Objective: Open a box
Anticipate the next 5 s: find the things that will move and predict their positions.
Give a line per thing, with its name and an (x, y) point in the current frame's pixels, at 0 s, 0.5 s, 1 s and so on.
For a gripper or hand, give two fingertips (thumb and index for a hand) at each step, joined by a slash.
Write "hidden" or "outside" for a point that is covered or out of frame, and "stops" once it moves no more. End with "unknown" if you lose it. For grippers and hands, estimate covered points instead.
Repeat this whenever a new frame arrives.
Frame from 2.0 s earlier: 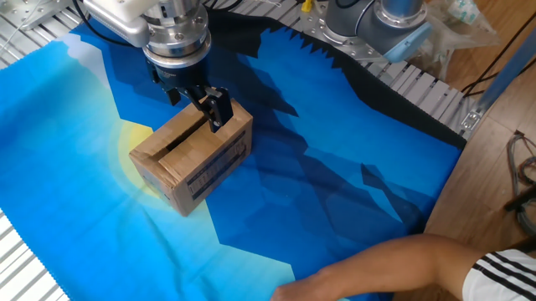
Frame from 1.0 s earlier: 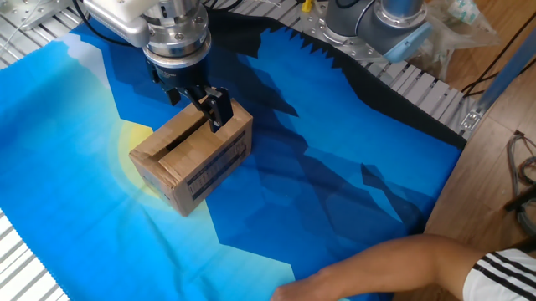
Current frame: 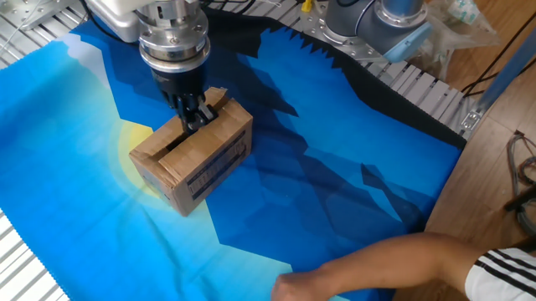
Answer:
human hand: (272, 299)/(276, 291) (257, 237)/(258, 219) (237, 112)/(235, 100) (265, 130)/(255, 115) (261, 143)/(260, 135) stops
gripper: (192, 128)/(192, 127) (193, 126)/(192, 126) (196, 120)/(195, 120) (198, 120)/(198, 119) (198, 121)/(198, 120) (197, 129)/(196, 128) (194, 142)/(193, 141) (198, 147)/(197, 146) (201, 145)/(200, 145) (205, 134)/(205, 133) (204, 135)/(204, 135)

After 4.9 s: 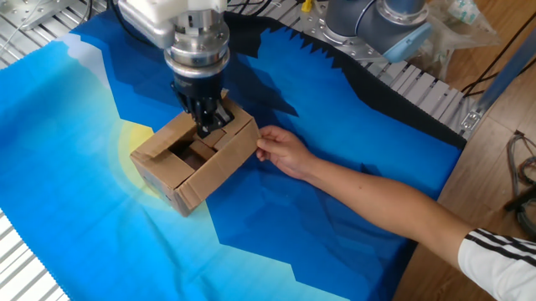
brown cardboard box: (194, 151) (194, 151) (194, 151) (192, 148) (188, 144) (190, 146) (192, 149) (190, 146) stops
gripper: (206, 131)/(205, 130) (200, 139)/(199, 139) (200, 129)/(200, 128) (190, 114)/(189, 113) (171, 98)/(170, 97) (160, 103)/(159, 103) (161, 117)/(160, 117) (163, 115)/(162, 115) (170, 106)/(169, 106) (194, 126)/(193, 126) (208, 139)/(207, 139)

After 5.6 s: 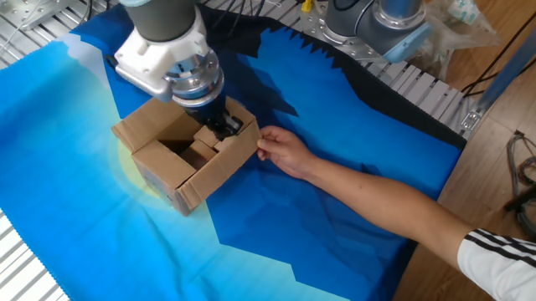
human hand: (258, 143)/(258, 134) (259, 142)/(259, 131) (259, 141)/(259, 127) (260, 140)/(260, 124) (260, 140)/(260, 123) (259, 140)/(261, 127) (257, 143)/(261, 136) stops
gripper: (222, 136)/(221, 135) (230, 123)/(229, 123) (232, 110)/(231, 110) (241, 99)/(240, 98) (252, 97)/(252, 97) (258, 109)/(258, 109) (259, 112)/(259, 112) (263, 104)/(262, 104) (248, 100)/(247, 100) (218, 121)/(218, 120) (200, 144)/(199, 144)

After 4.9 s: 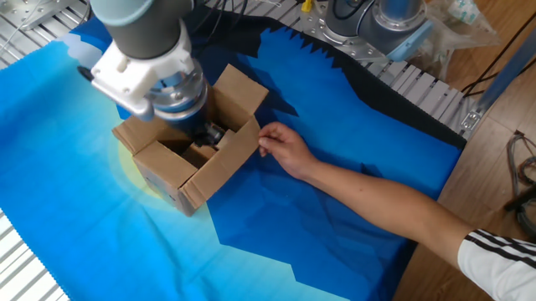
gripper: (203, 139)/(202, 139) (191, 157)/(191, 156) (180, 161)/(180, 161) (179, 157)/(178, 157) (169, 150)/(169, 149) (162, 150)/(161, 149) (168, 152)/(167, 151) (167, 155)/(167, 154) (162, 169)/(162, 169) (156, 183)/(155, 182) (147, 197)/(146, 197)

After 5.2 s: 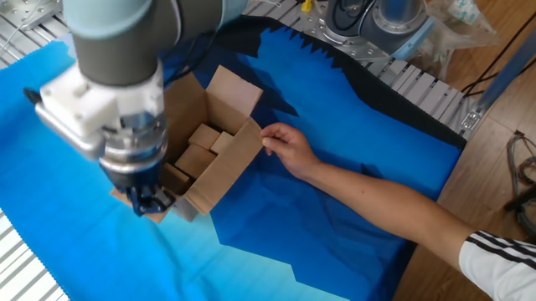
human hand: (263, 140)/(260, 134) (263, 140)/(261, 134) (264, 140)/(261, 134) (264, 140)/(261, 134) (264, 140)/(261, 134) (266, 139)/(262, 132) (266, 141)/(262, 128) (266, 144)/(263, 123) (262, 151)/(254, 146) (255, 159)/(251, 146) (255, 161)/(250, 152)
gripper: (145, 205)/(144, 205) (147, 218)/(146, 218) (150, 212)/(149, 212) (141, 195)/(141, 195) (150, 162)/(150, 162) (167, 147)/(166, 146) (171, 151)/(170, 151) (170, 169)/(169, 168) (169, 172)/(168, 171) (169, 171)/(168, 170) (170, 152)/(170, 152)

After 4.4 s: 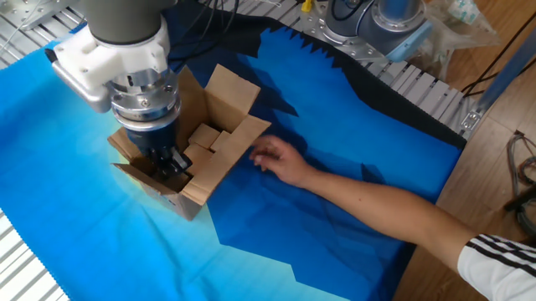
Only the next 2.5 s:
human hand: (255, 159)/(251, 145) (255, 161)/(249, 150) (255, 163)/(252, 159) (255, 165)/(257, 166) (250, 171)/(255, 166) (248, 174)/(254, 168)
gripper: (168, 173)/(167, 173) (171, 156)/(171, 155) (166, 161)/(166, 160) (160, 161)/(160, 160) (154, 119)/(153, 119) (148, 113)/(147, 112)

